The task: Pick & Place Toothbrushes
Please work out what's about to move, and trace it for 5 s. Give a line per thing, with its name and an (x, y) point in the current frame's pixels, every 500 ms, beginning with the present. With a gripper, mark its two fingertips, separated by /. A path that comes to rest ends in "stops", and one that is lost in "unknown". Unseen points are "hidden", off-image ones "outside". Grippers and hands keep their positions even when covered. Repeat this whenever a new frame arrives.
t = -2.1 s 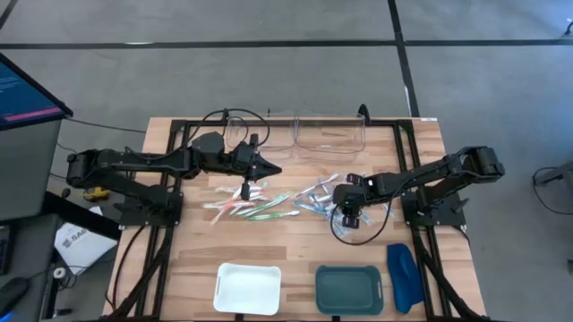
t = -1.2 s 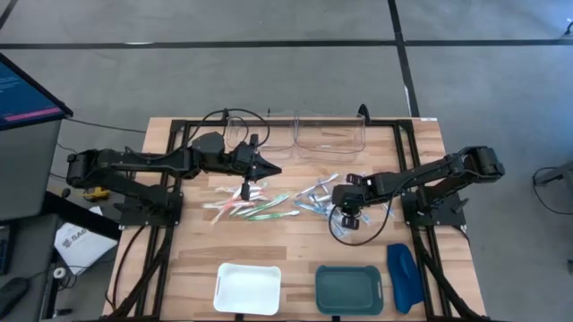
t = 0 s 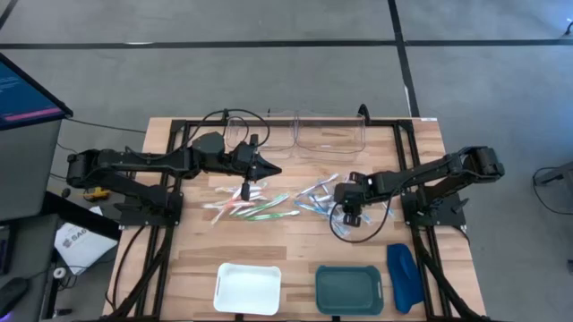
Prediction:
purple toothbrush: (346, 201) (346, 200) (345, 197) (340, 179) (335, 130) (333, 127) (333, 134) (332, 141) stops
robot's left gripper: (282, 171)/(282, 172) (282, 171)/(282, 172) (282, 172)/(282, 172) (282, 174)/(282, 174) (282, 181)/(282, 181) (281, 188)/(281, 189) stops
robot's right gripper: (343, 206)/(344, 200) (343, 204)/(344, 202) (343, 201)/(344, 200) (337, 171)/(337, 171) (326, 122)/(327, 122) (327, 131)/(327, 130) (327, 139)/(327, 138) (325, 142)/(326, 138) (324, 143)/(325, 135) (320, 147)/(321, 138) (329, 167)/(330, 157)

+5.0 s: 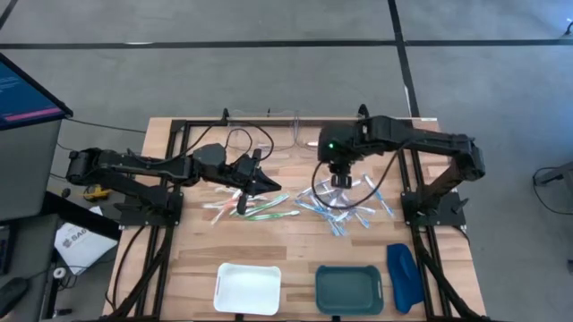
robot's left gripper: (281, 189)/(281, 189) (281, 189)/(281, 190) (281, 191)/(281, 192) (281, 192)/(281, 192) (281, 193)/(281, 193) (274, 220)/(274, 220) (264, 233)/(264, 233) (271, 217)/(270, 220) (274, 215)/(273, 223) (278, 210)/(278, 218) (276, 215)/(275, 223)
robot's right gripper: (329, 167)/(330, 157) (331, 175)/(331, 167) (331, 183)/(332, 175) (312, 163)/(314, 155) (311, 167)/(313, 159) (318, 172)/(319, 164) (321, 166)/(322, 158) (325, 168)/(326, 160) (331, 144)/(335, 137) (348, 161)/(349, 153) (348, 164)/(349, 156)

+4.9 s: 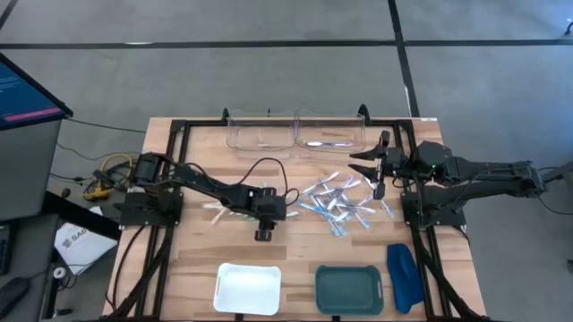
green toothbrush: (274, 216) (273, 215) (273, 212) (268, 153) (264, 125) (263, 128) (262, 131) (262, 130) (263, 131) (264, 137) (265, 143)
robot's left gripper: (276, 215)/(275, 223) (276, 213)/(276, 219) (277, 215)/(277, 215) (270, 147)/(270, 147) (268, 118)/(268, 119) (265, 134)/(265, 134) (264, 133)/(264, 133) (263, 132)/(263, 133) (264, 134)/(264, 134) (268, 141)/(268, 141) (266, 144)/(266, 144)

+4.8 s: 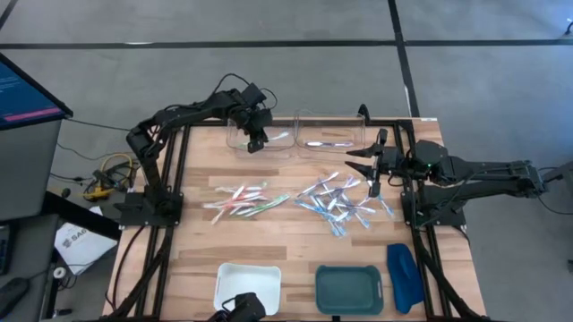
green toothbrush: (265, 140) (265, 146) (265, 148) (265, 150) stops
robot's left gripper: (267, 142)/(267, 142) (267, 149)/(267, 149) (267, 150)/(267, 151) (267, 149)/(267, 151) (265, 146)/(266, 150) (262, 128)/(263, 133) (269, 122)/(270, 127) (285, 149)/(285, 155) (291, 187)/(290, 193) (295, 201)/(294, 206) (311, 203)/(310, 209)

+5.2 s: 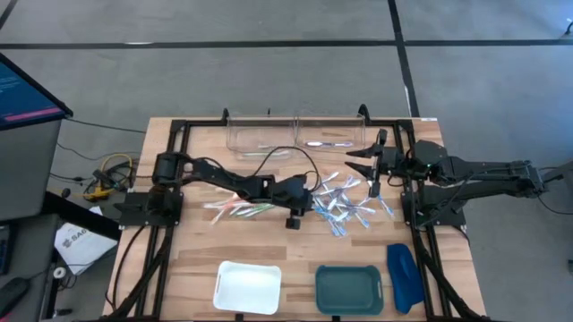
blue toothbrush: (317, 210) (317, 210) (317, 211) (317, 211) (316, 211) (314, 209) (314, 209) (314, 208) (308, 216) (295, 231) (277, 252)
robot's left gripper: (314, 205)/(313, 210) (313, 206)/(312, 212) (313, 208)/(312, 213) (311, 210)/(310, 215) (307, 211)/(307, 212) (305, 207)/(305, 208) (305, 207)/(305, 208) (305, 207)/(305, 208) (299, 210)/(299, 211) (287, 228)/(287, 229) (260, 257)/(259, 258)

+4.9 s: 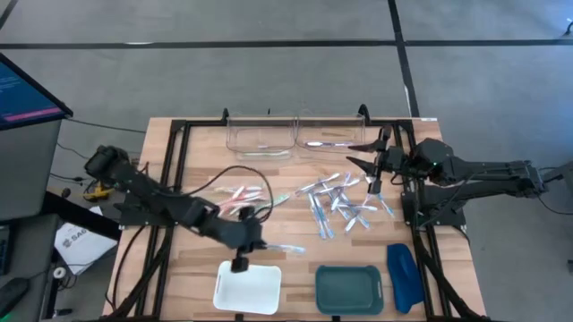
blue toothbrush: (280, 247) (266, 274) (259, 285) (257, 284) (254, 282) stops
robot's left gripper: (264, 248)/(264, 249) (250, 281)/(250, 282) (248, 281)/(248, 282) (242, 281)/(242, 282) (244, 277)/(243, 281) (245, 276)/(243, 283) (248, 264)/(246, 271) (259, 210)/(260, 217) (270, 204)/(269, 212) (270, 190)/(270, 198) (274, 186)/(275, 193)
robot's right gripper: (346, 156)/(348, 148) (335, 149)/(338, 141) (328, 150)/(330, 142) (328, 157)/(329, 149) (327, 158)/(329, 149) (327, 158)/(329, 150) (327, 158)/(329, 150) (327, 159)/(328, 151) (326, 161)/(327, 154) (325, 166)/(327, 159) (325, 166)/(327, 159)

